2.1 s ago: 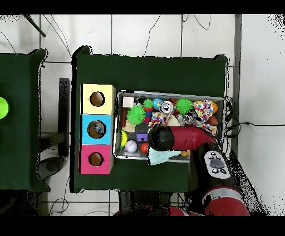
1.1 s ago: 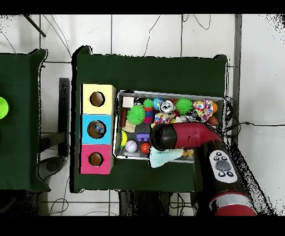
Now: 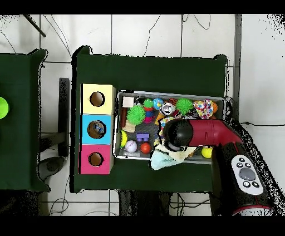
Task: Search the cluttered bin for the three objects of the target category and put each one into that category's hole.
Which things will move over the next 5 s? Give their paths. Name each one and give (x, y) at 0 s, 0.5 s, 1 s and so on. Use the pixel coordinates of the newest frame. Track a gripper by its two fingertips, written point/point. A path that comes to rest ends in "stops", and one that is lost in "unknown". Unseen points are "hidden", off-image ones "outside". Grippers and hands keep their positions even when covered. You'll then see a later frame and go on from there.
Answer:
polka-dot cloth: (170, 128) (176, 128) (183, 126) (187, 127) (179, 131) (159, 133) (145, 132) stops
yellow smiley ball: hidden hidden (155, 122) (146, 129) (145, 129) (146, 129) hidden hidden hidden hidden hidden
gripper: (177, 135)/(181, 136) (184, 136)/(189, 137) (198, 135)/(198, 135) (203, 134)/(203, 134) (194, 139)/(194, 139) (168, 142)/(168, 142) (153, 137)/(153, 137) (146, 140)/(155, 142) (152, 140)/(161, 142) (167, 135)/(176, 139) (182, 132)/(190, 135)

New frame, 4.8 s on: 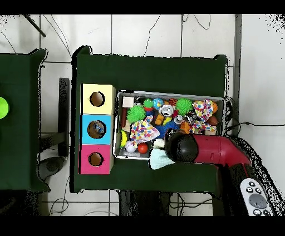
polka-dot cloth: (204, 129) (204, 129) (204, 129) (204, 128) (204, 127) (205, 127) (205, 128) (200, 129) (192, 129) (183, 132) (169, 136)
long orange toy brick: (185, 133) (185, 133) (185, 133) (187, 132) (188, 131) (190, 132) (190, 133) (185, 132) (177, 134) (169, 137) (155, 143)
gripper: (177, 132)/(186, 135) (188, 131)/(196, 134) (193, 131)/(202, 133) (196, 130)/(204, 131) (197, 129)/(206, 130) (198, 129)/(206, 131) (196, 131)/(197, 132) (192, 130)/(193, 130) (180, 134)/(181, 134) (173, 138)/(174, 139) (157, 146)/(158, 147)

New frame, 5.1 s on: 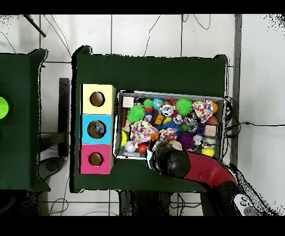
polka-dot cloth: (168, 136) (156, 142) (152, 143) (146, 139) (143, 136) stops
long orange toy brick: (154, 144) (139, 147) (135, 147) (129, 143) (126, 138) (124, 136) (123, 137) stops
cream cloth: (167, 148) (168, 149) (168, 148) (168, 141) (168, 139) stops
gripper: (159, 145)/(160, 146) (144, 149)/(145, 150) (140, 151)/(141, 151) (137, 145)/(138, 145) (129, 137)/(130, 137) (126, 130)/(135, 133) (131, 129)/(139, 132) (147, 125)/(156, 129) (175, 123)/(184, 127) (194, 128)/(202, 132) (189, 128)/(197, 131)

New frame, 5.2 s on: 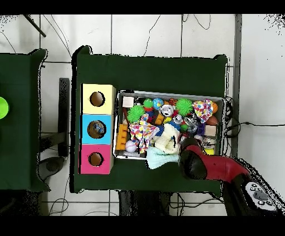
gripper: (185, 130)/(193, 133) (182, 136)/(190, 138) (184, 135)/(192, 137) (192, 139)/(201, 141) (194, 137)/(202, 139) (195, 132)/(203, 135) (195, 132)/(203, 135) (197, 134)/(204, 136) (200, 135)/(203, 136) (201, 135)/(201, 135) (201, 135)/(201, 135)

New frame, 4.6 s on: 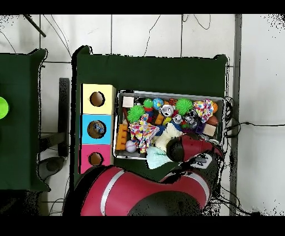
gripper: (201, 135)/(201, 135) (200, 135)/(200, 135) (200, 136)/(200, 136) (197, 137)/(197, 137) (190, 138)/(190, 138) (188, 137)/(188, 137) (189, 133)/(189, 133) (196, 129)/(196, 129) (210, 131)/(210, 131) (204, 123)/(212, 127) (198, 115)/(206, 119)

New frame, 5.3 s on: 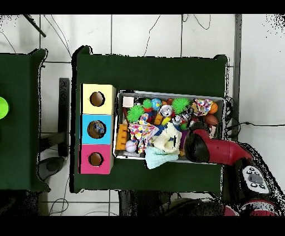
cream cloth: (167, 138) (166, 138) (165, 138) (165, 139) (164, 139) (163, 139) stops
crushed black can: (188, 114) (187, 116) (185, 118) (185, 119) (186, 120) (188, 122) stops
gripper: (197, 115)/(205, 118) (194, 118)/(201, 121) (189, 118)/(196, 121) (190, 120)/(196, 123) (190, 125)/(194, 128) (187, 128)/(190, 131) (185, 128)/(188, 130) (183, 127)/(186, 129) (184, 127)/(185, 128) (183, 125)/(185, 125) (185, 123)/(186, 124)

